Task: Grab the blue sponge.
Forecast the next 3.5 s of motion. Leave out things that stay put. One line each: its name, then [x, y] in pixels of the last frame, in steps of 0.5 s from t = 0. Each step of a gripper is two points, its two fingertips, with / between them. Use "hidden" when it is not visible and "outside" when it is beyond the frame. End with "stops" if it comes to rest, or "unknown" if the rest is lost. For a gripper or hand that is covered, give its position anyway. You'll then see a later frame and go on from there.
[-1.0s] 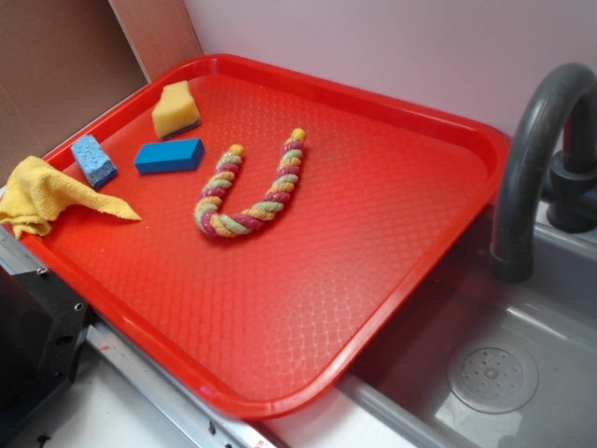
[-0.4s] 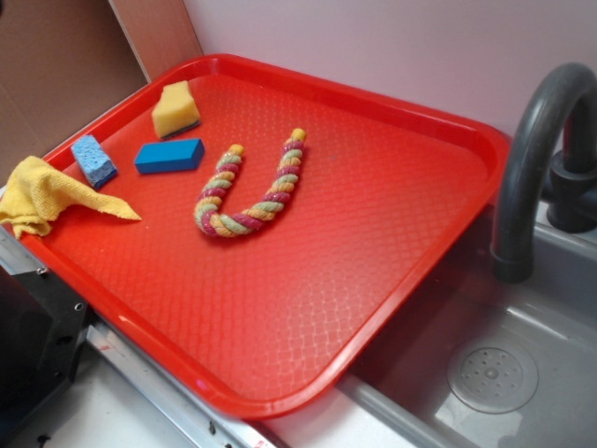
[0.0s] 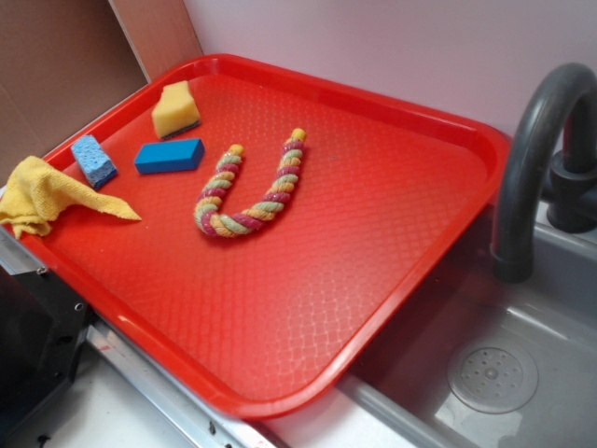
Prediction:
blue sponge: [93, 161] [93, 161] [93, 161] [93, 161] [94, 160] [104, 156] [114, 157] [102, 76]
yellow cloth: [49, 196] [49, 196] [49, 196] [50, 196] [58, 187] [62, 185] [67, 189] [73, 186]
robot's right gripper: outside [13, 71]/[79, 38] [52, 124]/[104, 91] [55, 151]/[110, 124] [67, 168]/[120, 141] [87, 169]/[129, 148] [92, 168]/[126, 149] [92, 67]/[127, 45]

